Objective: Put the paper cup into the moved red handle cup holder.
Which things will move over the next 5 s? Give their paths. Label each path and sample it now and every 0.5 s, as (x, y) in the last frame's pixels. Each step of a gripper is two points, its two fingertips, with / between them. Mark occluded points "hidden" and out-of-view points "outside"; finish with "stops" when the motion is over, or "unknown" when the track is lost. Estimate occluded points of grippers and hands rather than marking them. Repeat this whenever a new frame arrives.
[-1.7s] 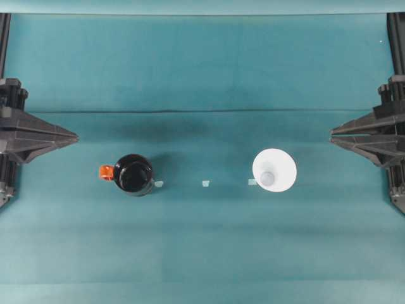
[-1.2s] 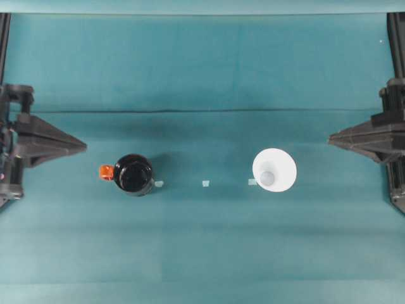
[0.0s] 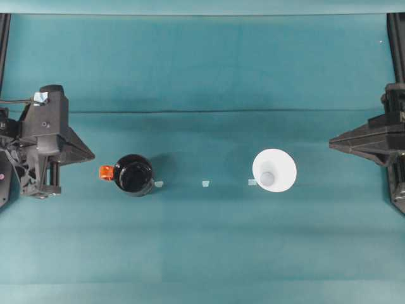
black cup holder with red handle: (131, 175) (131, 175) (131, 175) (131, 175) (131, 175) (131, 175) (132, 173) (133, 170) (141, 166) (164, 160) (190, 162)
robot's left gripper: (99, 156)/(99, 157) (100, 135)/(102, 177) (108, 143)/(110, 184) (115, 150)/(117, 190) (114, 154)/(116, 192) (116, 154)/(119, 192) (116, 157)/(118, 189) (117, 167)/(117, 178) (122, 165)/(123, 176) (143, 153)/(143, 165) (171, 157)/(172, 169)

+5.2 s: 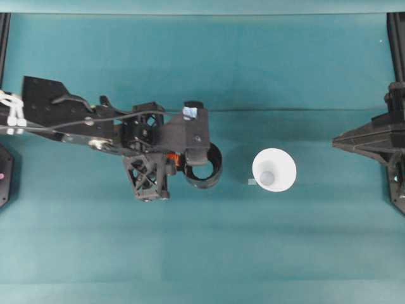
black cup holder with red handle: (199, 165) (201, 168) (202, 172) stops
robot's left gripper: (181, 160)/(181, 171) (184, 163)/(184, 174) (186, 166)/(186, 177) (189, 166)/(189, 178) (188, 167)/(188, 178) (186, 161)/(185, 184) (188, 155)/(187, 192) (158, 149)/(155, 190) (134, 148)/(131, 190) (131, 148)/(128, 190) (128, 148)/(124, 190)
robot's right gripper: (335, 142)/(335, 142) (335, 142)/(335, 142) (335, 142)/(335, 142) (335, 143)/(335, 143) (335, 143)/(335, 143) (335, 143)/(335, 143) (335, 143)/(335, 143) (338, 138)/(338, 138) (320, 130)/(320, 129) (293, 157)/(304, 119) (283, 153)/(300, 119)

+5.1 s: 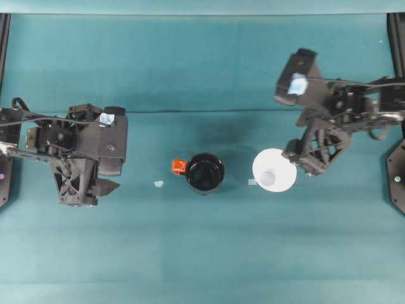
white paper cup: (274, 170) (274, 170) (274, 170) (274, 170) (276, 168) (279, 159) (271, 144) (251, 143) (223, 154) (206, 162) (206, 166)
robot's right gripper: (282, 156)/(299, 122) (272, 163)/(289, 131) (274, 168)/(290, 137) (279, 157)/(281, 152) (279, 158)/(280, 158) (283, 144)/(284, 144) (269, 125)/(269, 125) (252, 123)/(252, 123) (215, 132)/(215, 131) (209, 147)/(209, 147) (211, 152)/(211, 152)

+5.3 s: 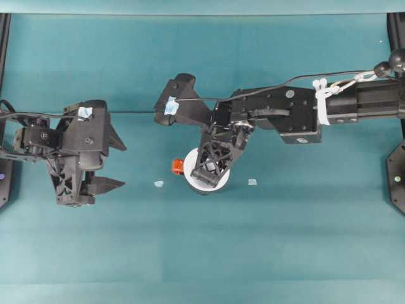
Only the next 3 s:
robot's left gripper: (131, 147)/(128, 189) (130, 147)/(128, 189) (130, 147)/(127, 189) (128, 146)/(125, 188) (122, 144)/(119, 187) stops
robot's right gripper: (210, 153)/(211, 152) (206, 159)/(213, 147) (203, 169)/(217, 141) (202, 159)/(217, 129) (211, 162)/(225, 130) stops

